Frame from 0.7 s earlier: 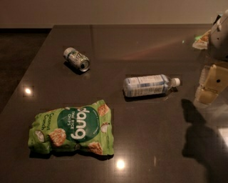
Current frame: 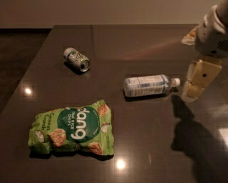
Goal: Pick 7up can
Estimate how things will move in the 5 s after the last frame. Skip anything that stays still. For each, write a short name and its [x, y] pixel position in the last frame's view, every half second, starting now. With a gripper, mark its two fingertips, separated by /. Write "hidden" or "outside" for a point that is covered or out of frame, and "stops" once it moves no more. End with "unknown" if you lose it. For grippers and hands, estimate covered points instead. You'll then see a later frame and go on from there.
robot gripper: [187, 99]/[183, 41] [163, 87]/[161, 35] [139, 74]/[139, 29] [121, 70]/[127, 28] [105, 68]/[117, 28] [92, 68]/[109, 32] [83, 69]/[105, 37] [77, 70]/[103, 42] [70, 72]/[98, 46] [67, 74]/[92, 48] [73, 71]/[88, 53]

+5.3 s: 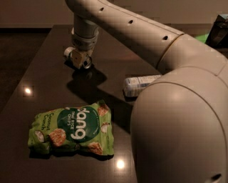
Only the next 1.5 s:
silver 7up can: [78, 58] [80, 53] [80, 45] [79, 40]
robot gripper: [78, 68]/[84, 56] [81, 62]/[87, 50] [82, 54]/[88, 43] [82, 48]/[88, 38]

